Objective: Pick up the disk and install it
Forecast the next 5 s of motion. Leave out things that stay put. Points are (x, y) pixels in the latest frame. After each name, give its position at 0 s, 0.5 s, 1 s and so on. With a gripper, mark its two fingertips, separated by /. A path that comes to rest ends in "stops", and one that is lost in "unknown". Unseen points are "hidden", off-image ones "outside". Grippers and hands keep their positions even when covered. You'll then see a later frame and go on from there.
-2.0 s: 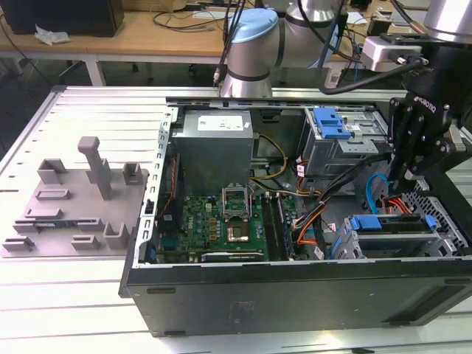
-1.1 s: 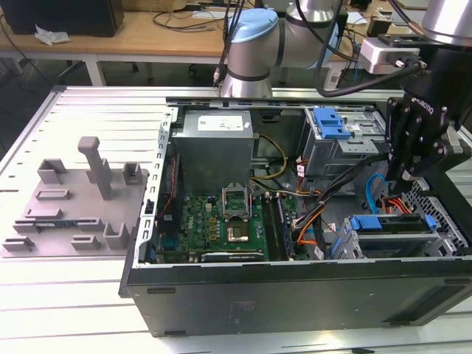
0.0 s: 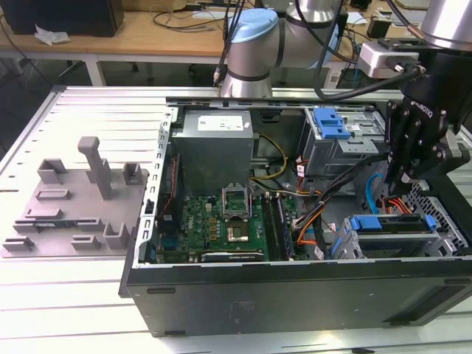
gripper: (394, 180)/(401, 190) (396, 184)/(398, 187) (396, 184)/(398, 187) (397, 187)/(399, 190) (402, 194)/(404, 197) (404, 200)/(406, 203) (404, 202)/(406, 206) stops

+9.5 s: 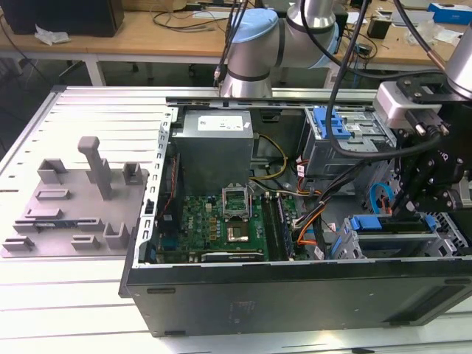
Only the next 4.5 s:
gripper: (402, 208)/(404, 212) (401, 209)/(403, 213) (401, 210)/(403, 213) (400, 211)/(402, 214) (400, 212)/(402, 216) (399, 212)/(401, 216) (403, 203)/(408, 211) (412, 188)/(417, 196) (420, 182)/(420, 183) (420, 182)/(420, 183)

